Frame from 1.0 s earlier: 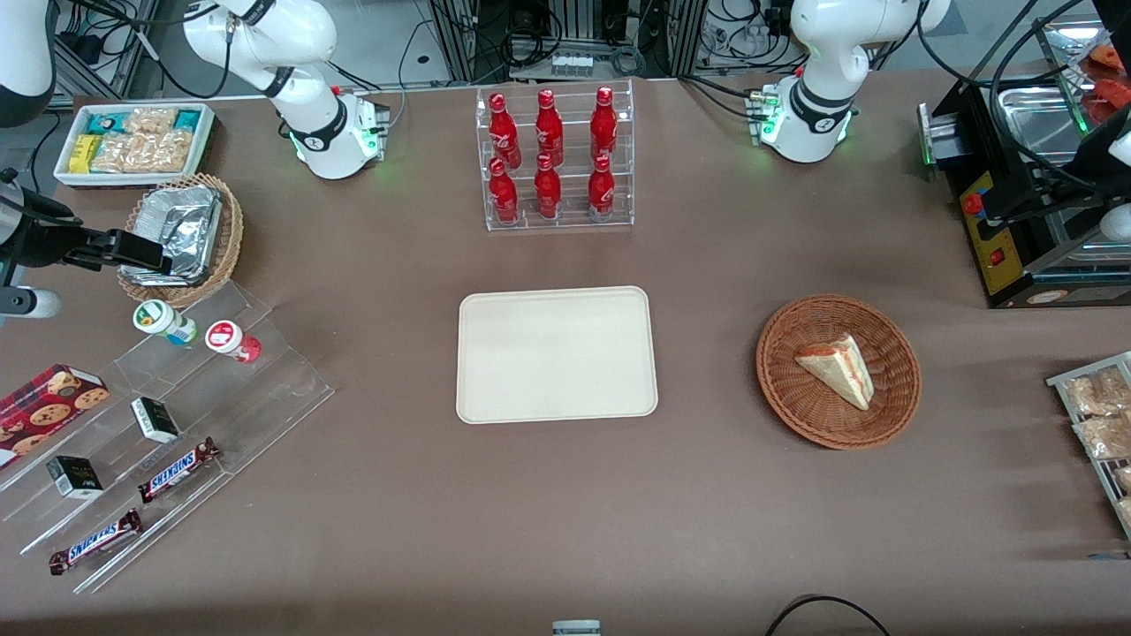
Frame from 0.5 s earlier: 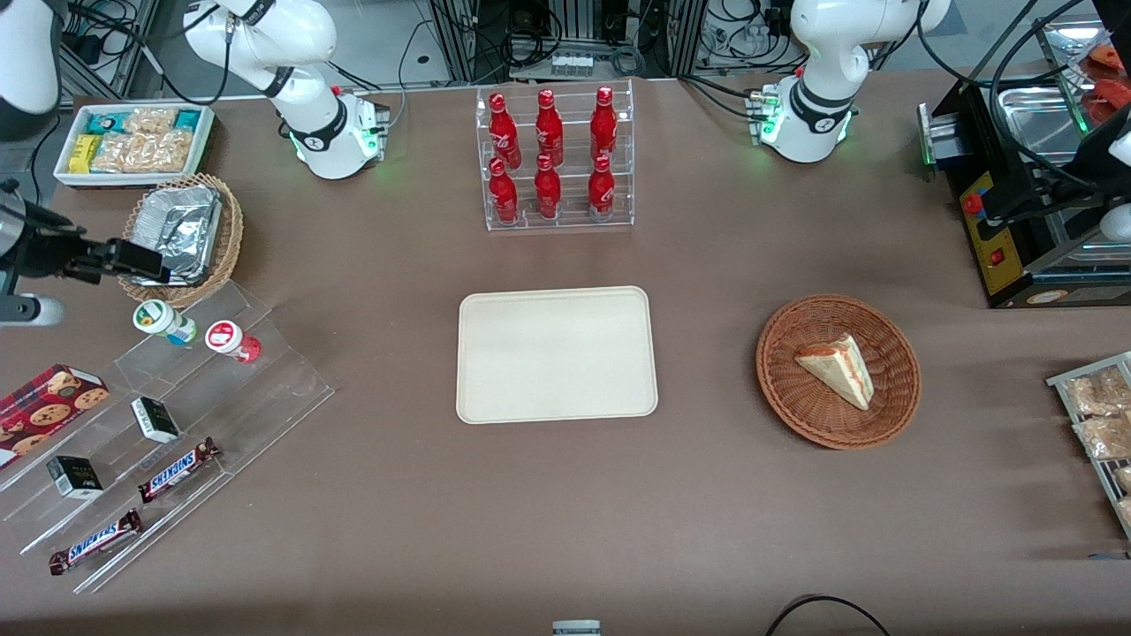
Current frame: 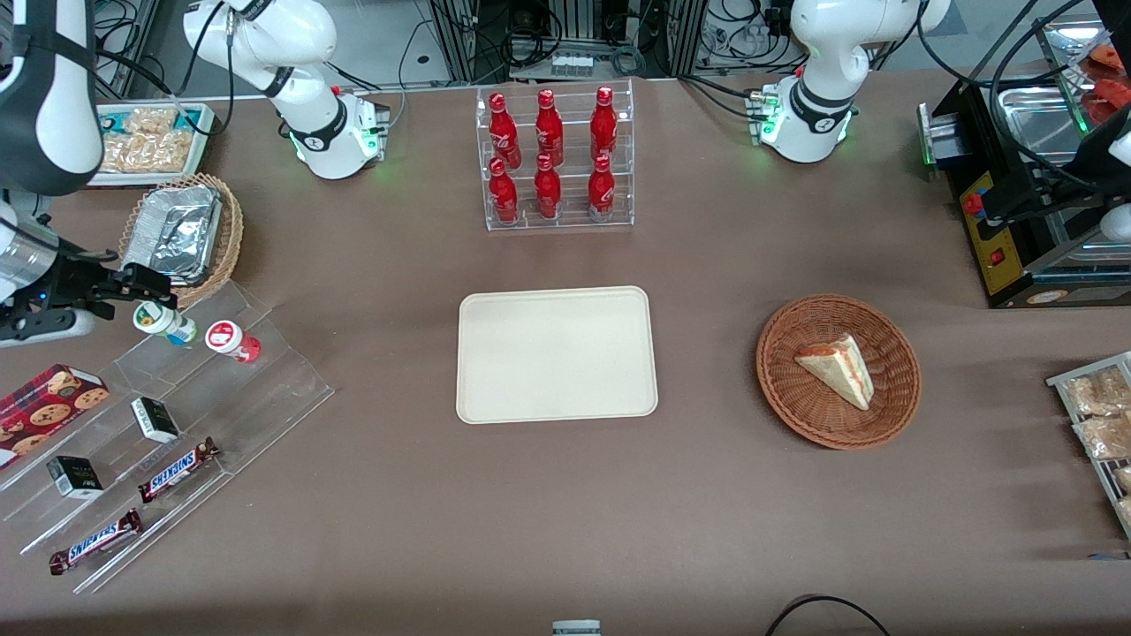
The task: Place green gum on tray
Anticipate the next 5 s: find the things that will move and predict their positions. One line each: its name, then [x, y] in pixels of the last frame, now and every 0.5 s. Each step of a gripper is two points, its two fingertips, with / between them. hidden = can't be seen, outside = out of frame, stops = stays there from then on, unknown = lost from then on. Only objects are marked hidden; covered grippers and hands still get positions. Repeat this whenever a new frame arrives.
green-lidded gum canister: [164, 322] [164, 322] [164, 322] [164, 322] [164, 322] [164, 322] [164, 322] [162, 318] [187, 311] [259, 306] [325, 302]
gripper: [116, 314]/[174, 304] [118, 319]/[172, 296] [119, 326]/[171, 299] [124, 331]/[175, 304] [129, 333]/[179, 307] [132, 334]/[179, 308] [144, 332]/[175, 315] [144, 329]/[174, 312] [136, 320]/[168, 302] [192, 315]/[227, 299] [310, 303]/[346, 293]

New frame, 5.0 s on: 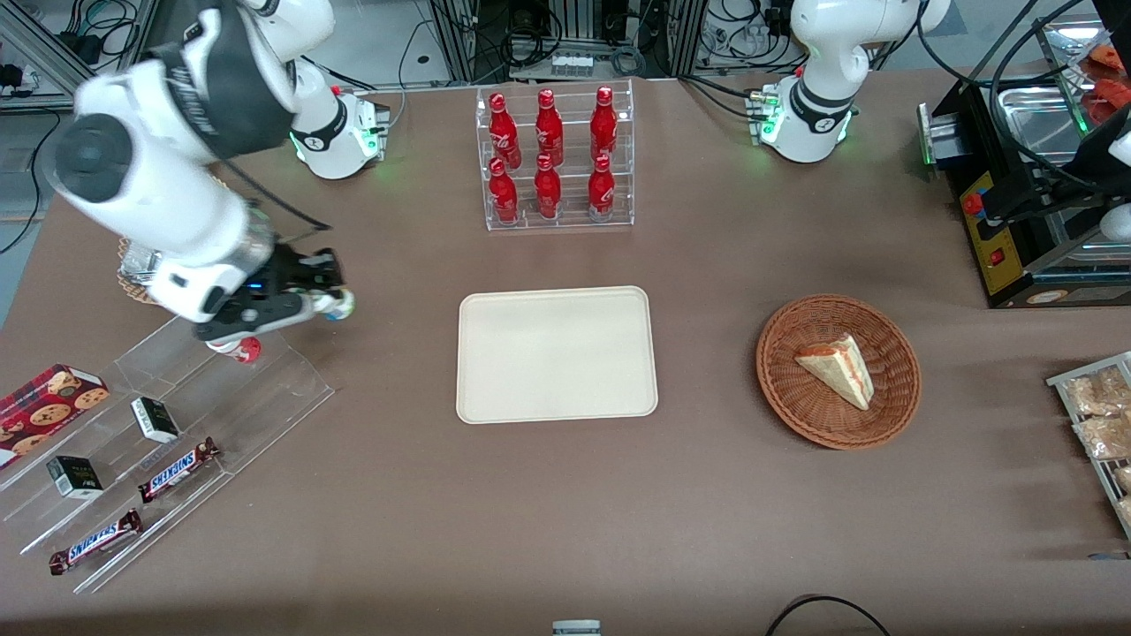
green-lidded gum canister: [325, 302] hidden hidden hidden hidden hidden [553, 329] stops
gripper: [301, 304]/[337, 294] [426, 306]/[461, 303] [492, 336]/[522, 336] [530, 336]/[558, 337] [539, 330]/[566, 332] [529, 330]/[573, 335] [490, 319]/[540, 325] [372, 288]/[429, 289] [248, 271]/[307, 268] [144, 268]/[202, 262] [139, 241]/[196, 236]

